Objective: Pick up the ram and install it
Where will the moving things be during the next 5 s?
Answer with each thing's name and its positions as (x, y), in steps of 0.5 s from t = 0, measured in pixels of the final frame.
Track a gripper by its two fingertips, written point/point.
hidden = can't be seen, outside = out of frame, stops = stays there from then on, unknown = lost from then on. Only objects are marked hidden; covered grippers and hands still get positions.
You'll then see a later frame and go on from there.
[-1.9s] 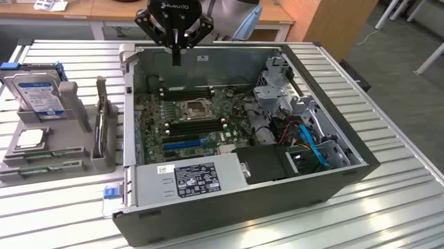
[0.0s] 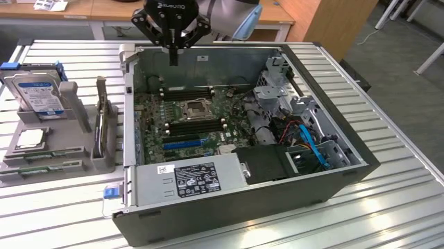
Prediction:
gripper: (174, 62)/(174, 62) (163, 63)/(163, 63) (152, 63)/(151, 63) (139, 64)/(139, 64) (123, 64)/(123, 64) (110, 65)/(109, 64) (96, 65)/(96, 65) (81, 65)/(81, 65) (66, 66)/(66, 66) (51, 66)/(51, 66) (35, 67)/(35, 67)

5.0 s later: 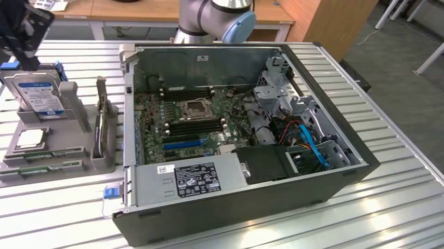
gripper: (35, 67)/(35, 67) (21, 67)/(20, 67) (21, 67)/(21, 67) (21, 67)/(21, 67) (21, 67)/(21, 67) (20, 67)/(20, 67) (20, 67)/(20, 67) (20, 67)/(19, 67) (18, 68)/(17, 68) stops

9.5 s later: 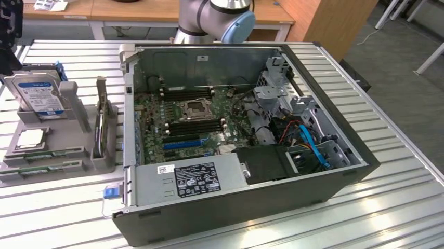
gripper: (16, 68)/(9, 73) (16, 68)/(9, 73) (17, 67)/(8, 74) (16, 67)/(9, 75) (15, 67)/(9, 75) (15, 67)/(9, 76) (11, 74)/(6, 83) (11, 79)/(5, 88) (14, 84)/(9, 93) (17, 88)/(12, 97) (18, 97)/(12, 106)

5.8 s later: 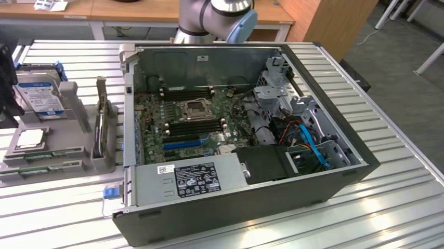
gripper: (17, 115)/(12, 125) (20, 119)/(15, 129) (24, 120)/(20, 130) (27, 123)/(23, 133) (30, 127)/(26, 136) (33, 130)/(28, 140) (35, 133)/(31, 143) (37, 136)/(33, 146) (39, 139)/(36, 149) (41, 142)/(38, 152) (43, 145)/(40, 154)

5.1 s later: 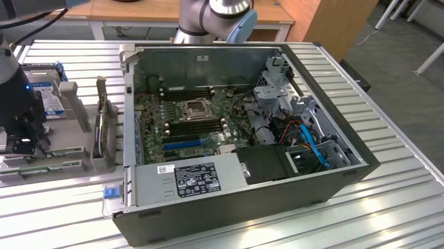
gripper: (44, 145)/(40, 155) (46, 148)/(42, 158) (48, 151)/(44, 160) (50, 153)/(46, 163) (51, 156)/(48, 165) (53, 159)/(50, 168) (54, 162)/(51, 171) stops

